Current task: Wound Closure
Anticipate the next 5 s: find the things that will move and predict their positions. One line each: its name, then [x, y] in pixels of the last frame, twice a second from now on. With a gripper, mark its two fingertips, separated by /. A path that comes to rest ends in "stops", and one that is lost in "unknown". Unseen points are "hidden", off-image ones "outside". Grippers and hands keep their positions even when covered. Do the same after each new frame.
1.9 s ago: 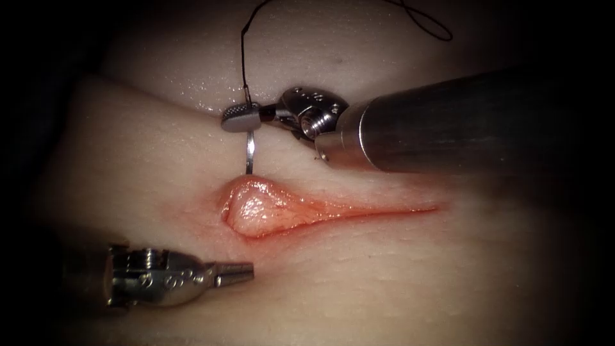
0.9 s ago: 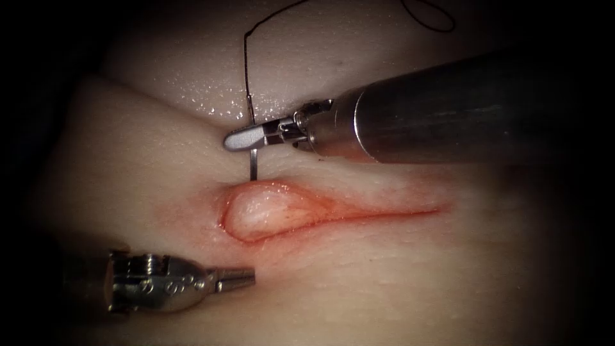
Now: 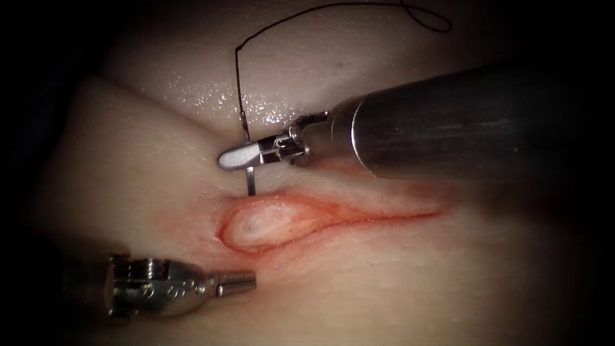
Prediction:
curved suture needle: [251, 178] [253, 193] [255, 213] [254, 229] [251, 207] [251, 204] [251, 199] [249, 221] [247, 231] [249, 222] [250, 213]
left gripper: [255, 276]/[256, 286] [255, 279]/[256, 289] [255, 279]/[255, 290] [253, 276]/[253, 285] [252, 273]/[252, 284] [251, 273]/[252, 284] [250, 273]/[251, 284] [250, 276]/[251, 286] [249, 274]/[249, 285] [244, 267]/[245, 281] [239, 259]/[241, 276]
right gripper: [218, 159]/[219, 162] [219, 176]/[220, 181] [220, 196]/[221, 201] [225, 197]/[230, 206] [234, 151]/[241, 169] [227, 152]/[231, 173] [226, 155]/[226, 164] [222, 180]/[222, 188] [231, 189]/[232, 197] [261, 174]/[264, 185] [291, 160]/[296, 173]

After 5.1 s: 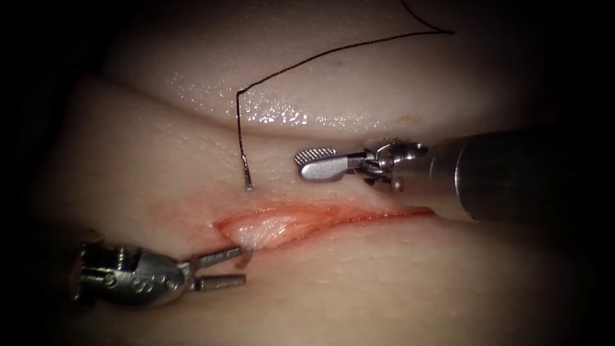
curved suture needle: [250, 213] [251, 210] [251, 207] [255, 217] [261, 253] [263, 278] [256, 252] [245, 165] [265, 165] [283, 166] [277, 173]
left gripper: [241, 251]/[246, 280] [250, 249]/[254, 274] [259, 248]/[262, 268] [264, 255]/[264, 274] [262, 281]/[260, 300] [256, 310]/[251, 330] [250, 298]/[245, 321] [255, 224]/[257, 252] [283, 222]/[286, 248] [310, 220]/[314, 244] [316, 230]/[320, 250]
right gripper: [295, 159]/[301, 172] [301, 153]/[305, 165] [308, 147]/[308, 158] [309, 152]/[309, 158] [305, 160]/[305, 167] [302, 170]/[302, 177] [308, 174]/[309, 182] [329, 171]/[332, 184] [350, 152]/[355, 179] [369, 136]/[374, 175] [355, 150]/[351, 171]

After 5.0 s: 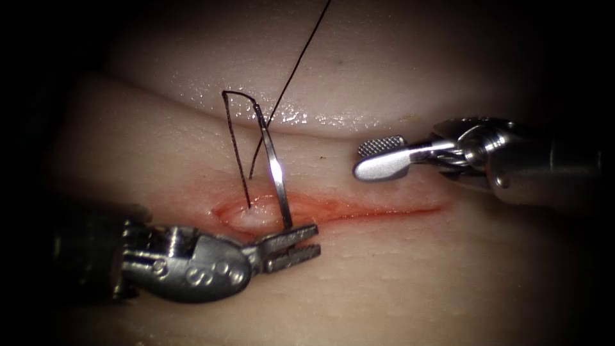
curved suture needle: [277, 173] [275, 174] [279, 177] [285, 176] [292, 175] [297, 172] [283, 189] [283, 189] [286, 189] [284, 197] [277, 194]
left gripper: [316, 230]/[320, 250] [316, 232]/[319, 252] [318, 235]/[321, 255] [318, 233]/[321, 258] [301, 226]/[310, 276] [275, 229]/[283, 312] [252, 257]/[251, 268] [268, 226]/[266, 235] [268, 227]/[267, 236] [264, 222]/[262, 231] [252, 233]/[249, 240]
right gripper: [358, 150]/[355, 171] [307, 145]/[298, 165] [286, 143]/[283, 164] [268, 153]/[266, 174] [267, 149]/[266, 163] [265, 142]/[265, 151] [256, 144]/[255, 158] [256, 137]/[255, 153] [259, 137]/[258, 153] [259, 143]/[257, 159] [255, 137]/[253, 154]

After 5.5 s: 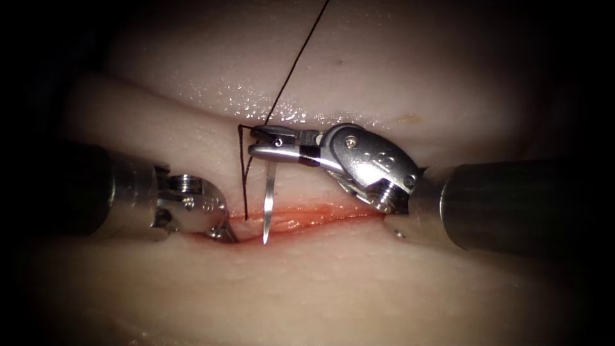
curved suture needle: [270, 192] [259, 199] [247, 205] [240, 209] [241, 207] [242, 200] stops
left gripper: [240, 244]/[236, 250] [238, 244]/[235, 250] [237, 245]/[233, 251] [235, 257]/[231, 265] [238, 274]/[234, 286] [239, 274]/[237, 285] [232, 274]/[231, 286] [234, 278]/[233, 290] [236, 281]/[235, 293] [238, 284]/[237, 295] [242, 281]/[241, 293]
right gripper: [252, 131]/[249, 149] [241, 139]/[238, 157] [231, 148]/[227, 165] [225, 154]/[221, 171] [225, 151]/[221, 169] [225, 147]/[221, 164] [224, 151]/[221, 166] [223, 154]/[220, 167] [222, 156]/[220, 168] stops

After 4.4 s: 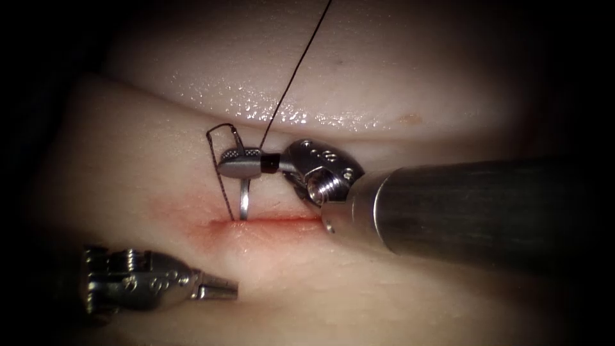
curved suture needle: [243, 196] [240, 196] [242, 194] [244, 194] [240, 194] [232, 213] [234, 200] [238, 186] [238, 185] [241, 193] [238, 208]
left gripper: [237, 284]/[236, 296] [241, 281]/[240, 293] [244, 281]/[243, 293] [245, 287]/[244, 299] [250, 287]/[249, 299] [251, 284]/[250, 296] [232, 277]/[233, 296] [221, 247]/[227, 286] [238, 215]/[246, 260] [257, 232]/[257, 251] [249, 235]/[247, 254]
right gripper: [221, 158]/[219, 169] [219, 159]/[216, 170] [220, 159]/[217, 170] [221, 165]/[219, 174] [216, 167]/[214, 175] [206, 192]/[205, 198] [230, 176]/[230, 182] [257, 161]/[259, 167] [270, 166]/[273, 173] [278, 163]/[282, 179] [268, 186]/[274, 223]

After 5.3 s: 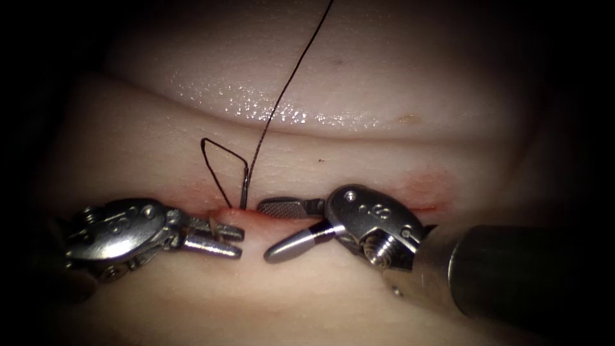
curved suture needle: [235, 216] [235, 215] [235, 217] [227, 238] [217, 266] [197, 301] [169, 293] [149, 235] [139, 177] [140, 182] [139, 185]
left gripper: [243, 235]/[240, 254] [242, 235]/[239, 255] [240, 239]/[237, 258] [238, 255]/[233, 273] [232, 275]/[225, 293] [207, 303]/[196, 320] [149, 324]/[140, 341] [133, 289]/[124, 324] [135, 232]/[131, 268] [136, 239]/[133, 275] [135, 243]/[133, 279]
right gripper: [258, 207]/[265, 257] [257, 191]/[264, 248] [250, 220]/[250, 239] [247, 236]/[247, 245] [247, 243]/[247, 252] [248, 243]/[248, 252] [248, 230]/[248, 250] [233, 203]/[234, 262] [225, 214]/[223, 265] [217, 225]/[216, 252] [216, 231]/[215, 240]

